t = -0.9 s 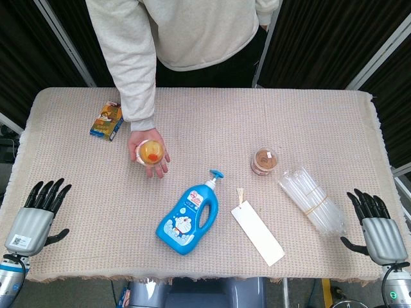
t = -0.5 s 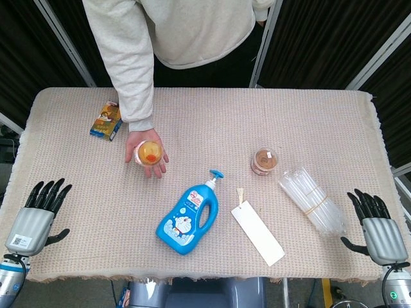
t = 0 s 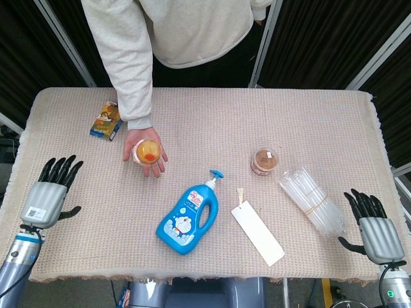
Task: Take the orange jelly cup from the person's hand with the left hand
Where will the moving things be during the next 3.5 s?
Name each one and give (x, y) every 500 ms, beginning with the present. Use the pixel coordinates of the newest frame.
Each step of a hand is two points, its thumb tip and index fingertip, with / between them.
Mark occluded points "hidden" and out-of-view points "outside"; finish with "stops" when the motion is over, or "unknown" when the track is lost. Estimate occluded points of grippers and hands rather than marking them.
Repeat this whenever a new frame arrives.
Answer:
orange jelly cup: (147, 152) (147, 151) (147, 150) (148, 146) (151, 148) (129, 178) (121, 200) (130, 207)
left robot hand: (80, 208)/(83, 162) (118, 176)/(124, 135) (151, 167)/(159, 132) (150, 159)/(154, 130) (151, 162)/(156, 135) (127, 191)/(134, 166) (117, 214)/(126, 184) (122, 220)/(134, 185)
person's hand: (125, 160)/(146, 176) (125, 159)/(146, 175) (125, 157)/(146, 174) (125, 155)/(146, 173) (125, 154)/(147, 172) (124, 152)/(146, 169) stops

